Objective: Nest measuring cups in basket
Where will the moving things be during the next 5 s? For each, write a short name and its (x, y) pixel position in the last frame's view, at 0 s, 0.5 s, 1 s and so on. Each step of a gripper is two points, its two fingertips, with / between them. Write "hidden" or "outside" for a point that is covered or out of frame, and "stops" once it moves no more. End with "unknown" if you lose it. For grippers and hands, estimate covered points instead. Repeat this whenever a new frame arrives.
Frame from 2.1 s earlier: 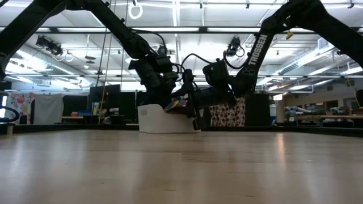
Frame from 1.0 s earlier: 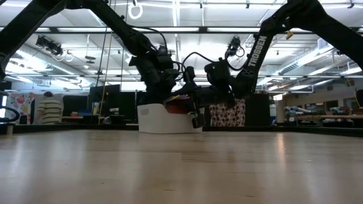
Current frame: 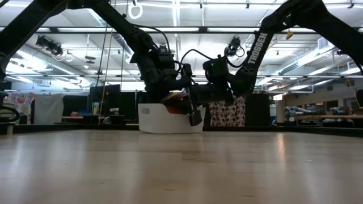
stack of colorful measuring cups: (171, 106) (172, 105) (172, 105) (171, 105) (170, 105) (171, 106) (171, 106) (172, 106) (173, 107) (174, 108) (177, 110)
green measuring cup: (167, 99) (168, 98) (168, 98) (168, 98) (167, 98) (168, 99) (169, 99) (171, 99) (172, 99) (174, 100) (174, 103)

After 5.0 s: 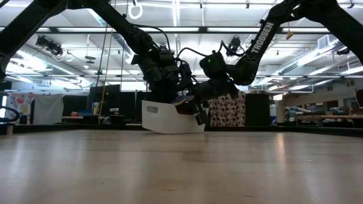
green measuring cup: (174, 103) (173, 102) (173, 102) (174, 103) (177, 105) (180, 106) stops
robot's right gripper: (164, 96)/(168, 108) (164, 97)/(168, 110) (164, 97)/(169, 110) (165, 98)/(170, 111) (170, 102)/(176, 114) (173, 102)/(180, 114) (176, 103)/(184, 114) (177, 100)/(186, 110) (180, 103)/(189, 113) (177, 102)/(186, 112) (177, 103)/(186, 112)

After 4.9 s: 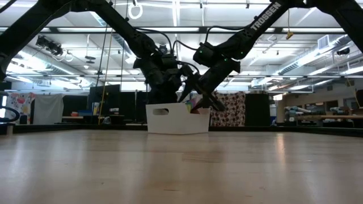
stack of colorful measuring cups: (181, 114) (181, 114) (180, 114) (180, 114) (181, 114) (183, 115) (184, 115) (184, 115) (183, 112) (183, 109) (183, 106)
robot's left gripper: (175, 114)/(179, 110) (171, 116)/(175, 112) (161, 120)/(165, 116) (172, 119)/(175, 116) (178, 120)/(181, 118) (180, 119)/(182, 117) (183, 117)/(185, 115) (180, 117)/(182, 114) (181, 108)/(182, 106) stops
robot's right gripper: (177, 103)/(186, 113) (177, 103)/(186, 113) (178, 104)/(186, 113) (178, 105)/(187, 114) (177, 105)/(185, 114) (178, 106)/(184, 112) (182, 108)/(184, 110) (180, 102)/(181, 105) (179, 96)/(181, 99) (178, 93)/(179, 95) (178, 89)/(180, 92)

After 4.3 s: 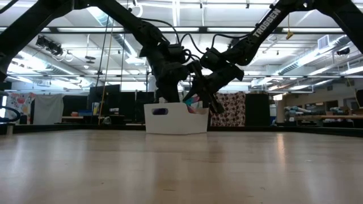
stack of colorful measuring cups: (183, 111) (183, 107) (182, 104) (182, 101) (180, 97) (178, 88) (173, 85) (172, 83) (176, 73) (180, 61) (184, 49)
green measuring cup: hidden hidden hidden (172, 96) (171, 91) (165, 79) (159, 77) (158, 76) (159, 67) (162, 56) (164, 45)
robot's left gripper: (181, 107)/(182, 105) (181, 106)/(182, 104) (184, 103)/(185, 101) (188, 95)/(189, 93) (186, 92)/(187, 89) (186, 82)/(188, 79) (177, 79)/(178, 75) (176, 76)/(177, 73) (175, 73)/(176, 71) (178, 53)/(178, 51) (186, 40)/(186, 38)
robot's right gripper: (179, 94)/(180, 97) (178, 90)/(179, 93) (178, 88)/(179, 91) (178, 80)/(179, 83) (179, 74)/(179, 78) (178, 64)/(178, 67) (176, 59)/(177, 63) (177, 57)/(177, 61) (176, 54)/(176, 58) (180, 32)/(180, 36) (194, 20)/(193, 25)

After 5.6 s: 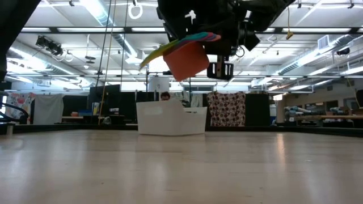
stack of colorful measuring cups: (185, 56) (201, 78) (217, 101) (221, 111) (221, 115) (223, 113) (224, 112) (226, 116) (232, 118) (239, 118) (243, 118)
green measuring cup: (163, 51) (180, 70) (201, 90) (209, 92) (211, 92) (208, 96) (206, 107) (206, 110) (204, 113) (202, 116) (202, 124)
robot's left gripper: (186, 44)/(186, 42) (201, 61)/(200, 59) (215, 78)/(215, 76) (220, 81)/(220, 79) (222, 79)/(222, 78) (216, 86)/(215, 84) (218, 101)/(218, 99) (219, 101)/(219, 99) (222, 100)/(222, 98) (213, 107)/(213, 106) (205, 114)/(206, 112)
robot's right gripper: (196, 28)/(196, 34) (213, 52)/(212, 57) (229, 78)/(229, 83) (235, 87)/(236, 97) (232, 89)/(233, 103) (231, 82)/(232, 100) (241, 80)/(242, 97) (236, 69)/(237, 85) (238, 64)/(238, 81) (238, 63)/(238, 80) (237, 60)/(237, 77)

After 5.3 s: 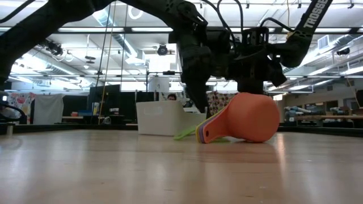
robot's left gripper: (203, 113)/(204, 108) (179, 102)/(182, 95) (177, 68)/(180, 61) (160, 15)/(162, 6) (145, 1)/outside (123, 0)/outside (121, 33)/(125, 27) (140, 45)/(144, 38) stops
robot's right gripper: (236, 58)/(236, 74) (233, 35)/(228, 51) (224, 41)/(220, 56) (227, 23)/(221, 35) (238, 16)/(234, 27) (248, 21)/(247, 28) (233, 21)/(232, 28) (204, 38)/(203, 42) (175, 72)/(174, 74) (168, 102)/(169, 106) (164, 112)/(166, 114)

